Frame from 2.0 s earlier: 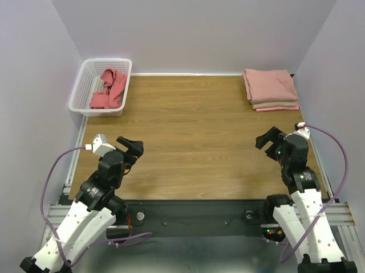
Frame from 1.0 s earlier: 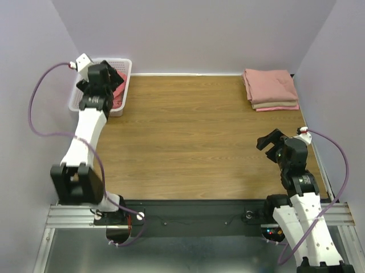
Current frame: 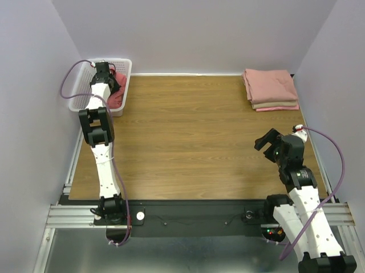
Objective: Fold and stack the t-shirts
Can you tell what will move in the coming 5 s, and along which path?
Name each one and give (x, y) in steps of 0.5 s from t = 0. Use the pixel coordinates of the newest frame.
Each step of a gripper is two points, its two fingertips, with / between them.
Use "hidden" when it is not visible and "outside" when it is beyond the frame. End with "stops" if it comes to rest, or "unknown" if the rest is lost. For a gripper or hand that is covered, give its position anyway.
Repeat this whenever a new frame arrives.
coral red t-shirt: (110, 91) (99, 60) (126, 57) (178, 126) (188, 139) (188, 139) (188, 139) (188, 139) (181, 142) (187, 138) (197, 134)
left gripper: (112, 78)/(109, 80) (80, 29)/(78, 30) (124, 38)/(119, 40) (156, 74)/(145, 79) (156, 119)/(147, 120) (138, 134)/(129, 131) (141, 126)/(134, 124) (141, 125)/(139, 124) (129, 122)/(126, 122) (88, 114)/(86, 114) (77, 121)/(75, 122)
right gripper: (255, 146)/(265, 155) (255, 146)/(264, 155) (254, 147)/(263, 155) (253, 148)/(263, 156) (239, 154)/(250, 160) (223, 163)/(235, 166) (223, 162)/(233, 165) (225, 160)/(229, 162) (230, 139)/(232, 141) (271, 99)/(272, 102) (310, 90)/(311, 93)

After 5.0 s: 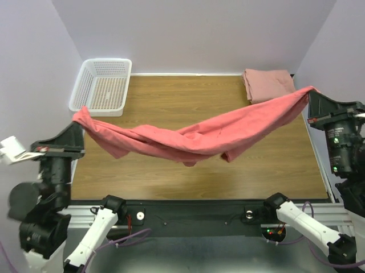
coral red t-shirt: (197, 134) (202, 136) (205, 138) (205, 138) (205, 138) (205, 138) (205, 136) (203, 134) (191, 126) (199, 128) (189, 140)
left gripper: (77, 121)/(75, 122) (103, 129)/(100, 136) (124, 140)/(120, 149) (134, 153)/(129, 160) (131, 159)/(128, 162) (131, 158)/(129, 160) (130, 152)/(129, 154) (128, 144)/(127, 147) (108, 114)/(107, 115) (47, 107)/(44, 107) (85, 64)/(82, 65)
right gripper: (310, 90)/(311, 93) (262, 99)/(269, 102) (235, 121)/(245, 125) (238, 156)/(250, 161) (235, 162)/(248, 167) (232, 166)/(245, 171) (231, 164)/(240, 168) (237, 149)/(241, 152) (262, 105)/(263, 108) (341, 64)/(344, 65) (292, 31)/(294, 32)

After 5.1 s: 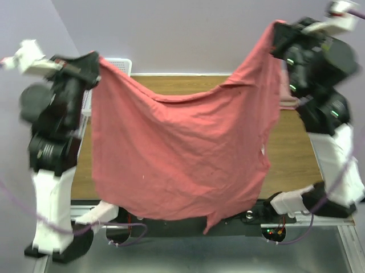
coral red t-shirt: (185, 142) (200, 67) (191, 77) (192, 121) (193, 136) (193, 135) (193, 132) stops
left gripper: (98, 53)/(95, 53) (112, 15)/(110, 16) (130, 83)/(129, 85) (135, 142)/(134, 145) (132, 159)/(131, 161) (129, 162)/(128, 164) (127, 159)/(126, 162) (128, 155)/(127, 157) (128, 148)/(126, 151) (127, 134)/(121, 141) (127, 136)/(120, 145)
right gripper: (275, 23)/(277, 26) (280, 4)/(282, 5) (263, 71)/(264, 73) (252, 138)/(254, 140) (251, 155)/(252, 158) (254, 152)/(255, 154) (248, 136)/(249, 138) (240, 123)/(241, 125) (231, 118)/(234, 120) (219, 126)/(230, 131) (212, 135)/(225, 140)

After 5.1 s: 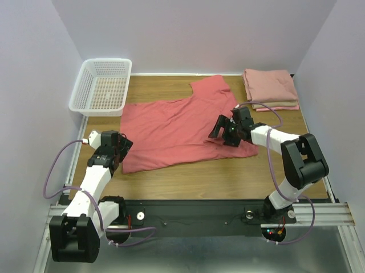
coral red t-shirt: (192, 129) (192, 129) (191, 128) (191, 128) (191, 128) (191, 128) (191, 128) (191, 130) (193, 137) (195, 142) (196, 142)
left gripper: (127, 138)/(120, 146) (126, 138)/(119, 146) (127, 138)/(120, 146) (126, 138)/(119, 146) (123, 135)/(116, 145) (121, 134)/(115, 144) (120, 128)/(114, 138) (129, 127)/(122, 137) (129, 134)/(123, 144) (126, 125)/(120, 135) (138, 109)/(128, 119)
right gripper: (210, 136)/(224, 142) (206, 127)/(219, 135) (200, 107)/(212, 115) (203, 116)/(216, 122) (194, 129)/(207, 134) (190, 121)/(202, 126) (208, 124)/(219, 129) (231, 136)/(240, 143) (239, 151)/(249, 160) (247, 149)/(257, 158) (244, 130)/(254, 138)

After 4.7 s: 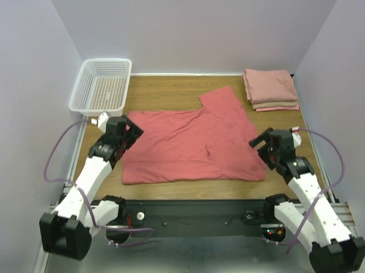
coral red t-shirt: (196, 142) (196, 142) (196, 142) (196, 142) (196, 142) (196, 142) (196, 142) (196, 142) (196, 143) (195, 146) (194, 151)
left gripper: (124, 115)/(117, 126) (147, 104)/(135, 114) (154, 103)/(140, 112) (150, 107)/(137, 115) (144, 110)/(138, 115) (141, 112)/(138, 114) (141, 113)/(139, 114) (141, 113)/(139, 115) (140, 117)/(138, 119) (138, 123)/(136, 125) (136, 130)/(133, 131)
right gripper: (250, 144)/(259, 152) (241, 121)/(250, 128) (236, 113)/(246, 119) (235, 115)/(244, 120) (229, 100)/(239, 105) (222, 89)/(232, 92) (220, 89)/(228, 91) (224, 92)/(227, 93) (226, 96)/(228, 96) (234, 105)/(236, 106) (246, 117)/(247, 118)

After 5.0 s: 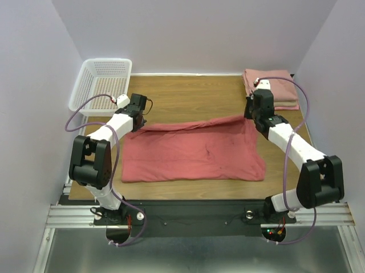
coral red t-shirt: (194, 151) (193, 154) (193, 155) (193, 156) (192, 156) (189, 157) (188, 157) stops
left gripper: (136, 130)/(133, 131) (136, 142)/(134, 143) (136, 150)/(134, 152) (139, 145)/(129, 156) (144, 135)/(130, 148) (141, 138)/(125, 153) (139, 140)/(122, 157) (139, 135)/(122, 151) (142, 131)/(123, 146) stops
right gripper: (246, 117)/(248, 118) (251, 134)/(253, 136) (252, 147)/(254, 149) (248, 150)/(256, 156) (228, 146)/(241, 150) (218, 149)/(232, 152) (212, 160)/(226, 162) (210, 148)/(224, 149) (206, 147)/(220, 147) (200, 163)/(214, 161) (198, 162)/(213, 161)

